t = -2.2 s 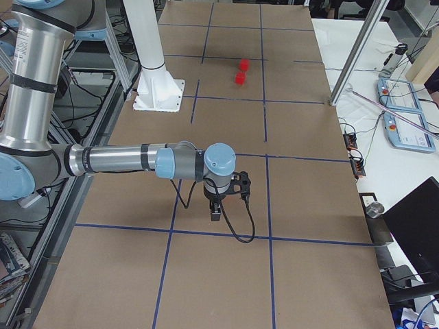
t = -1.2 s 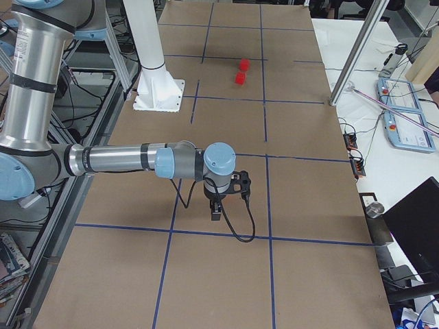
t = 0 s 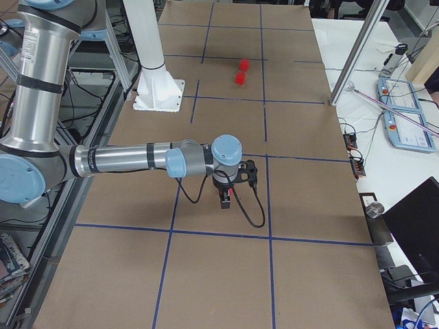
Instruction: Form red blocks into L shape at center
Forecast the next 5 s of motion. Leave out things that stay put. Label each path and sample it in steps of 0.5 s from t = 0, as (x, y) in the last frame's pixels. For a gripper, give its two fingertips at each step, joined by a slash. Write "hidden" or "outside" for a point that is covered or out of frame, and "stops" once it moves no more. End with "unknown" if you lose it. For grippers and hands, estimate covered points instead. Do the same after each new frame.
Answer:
red block: (226, 187) (226, 187) (226, 187) (226, 187) (226, 187) (226, 186) (227, 172) (230, 134) (230, 119) (230, 103) (230, 94)
robot's right gripper: (221, 182)/(223, 204) (226, 170)/(228, 190) (225, 172)/(227, 190) (225, 173)/(227, 191) (224, 175)/(226, 192) (224, 178)/(226, 194) (227, 171)/(228, 181) (230, 129)/(231, 138) (229, 98)/(228, 106) (231, 89)/(229, 96) (230, 90)/(228, 97)

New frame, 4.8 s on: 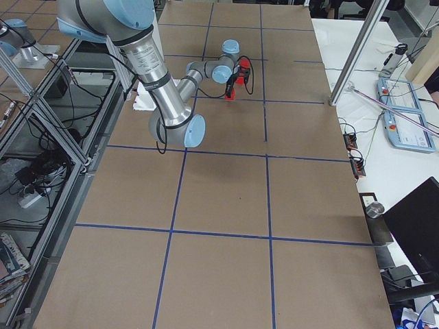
robot's left gripper: outside outside outside outside outside (246, 1)/(243, 5) (248, 20)/(244, 23) (241, 49)/(237, 54) (239, 61)/(235, 68) (238, 66)/(234, 74) (240, 69)/(236, 77)
robot's right gripper: (230, 90)/(229, 97) (230, 90)/(228, 97) (230, 90)/(228, 97) (230, 91)/(228, 98) (231, 86)/(229, 98) (230, 77)/(229, 91) (230, 78)/(228, 93) (229, 86)/(227, 102) stops

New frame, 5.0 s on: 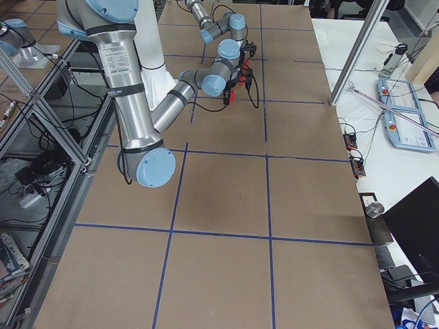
red block: (240, 78) (240, 78) (240, 78) (240, 78) (243, 83) (244, 88) (242, 92) (240, 95) stops
robot's left gripper: (239, 69)/(236, 77) (242, 71)/(238, 79) (242, 73)/(239, 80) (242, 75)/(240, 80) (246, 80)/(245, 85) (248, 86)/(247, 91) (244, 90)/(243, 95) (242, 90)/(242, 96) stops

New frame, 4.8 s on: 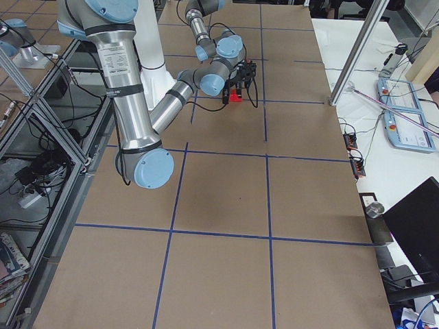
robot's left gripper: (239, 92)/(239, 97) (239, 92)/(239, 97) (240, 89)/(239, 97) (243, 81)/(243, 90) (251, 63)/(249, 72) (253, 54)/(250, 62) (251, 54)/(249, 62) (251, 56)/(248, 63) (250, 57)/(247, 65) stops

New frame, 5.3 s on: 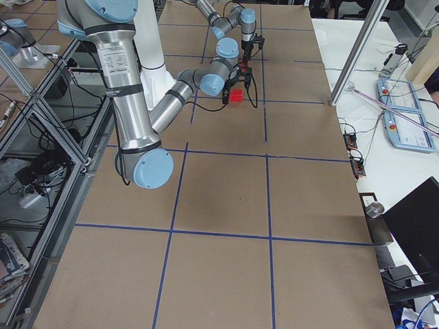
red block: (244, 65) (244, 65) (244, 65) (245, 64) (244, 65) (242, 71) (239, 78) (239, 81) (238, 84) stops
robot's left gripper: (247, 60)/(244, 68) (246, 62)/(244, 68) (245, 63)/(244, 68) (245, 62)/(243, 67) (245, 62)/(247, 67) (236, 71)/(243, 74) (233, 75)/(241, 76) (233, 79)/(242, 79) (232, 82)/(240, 83) stops

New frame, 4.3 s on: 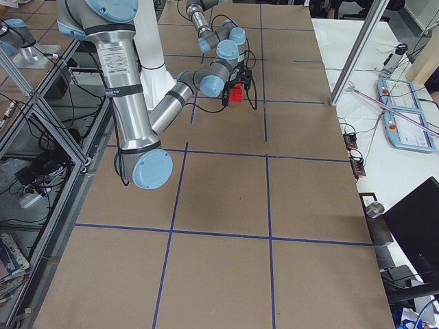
robot's left gripper: (231, 84)/(239, 84) (231, 85)/(240, 85) (232, 86)/(240, 86) (232, 87)/(241, 87) (232, 88)/(241, 88) (232, 87)/(242, 88) (230, 86)/(244, 86) (230, 77)/(245, 78) (229, 55)/(242, 59) (235, 35)/(243, 42) (241, 9)/(244, 15)
robot's right gripper: (228, 88)/(226, 104) (228, 89)/(226, 105) (228, 89)/(226, 105) (228, 89)/(226, 105) (228, 88)/(226, 104) (228, 88)/(226, 104) (228, 88)/(226, 104) (228, 89)/(225, 105) (234, 104)/(230, 120) (239, 132)/(237, 151) (235, 165)/(236, 186)

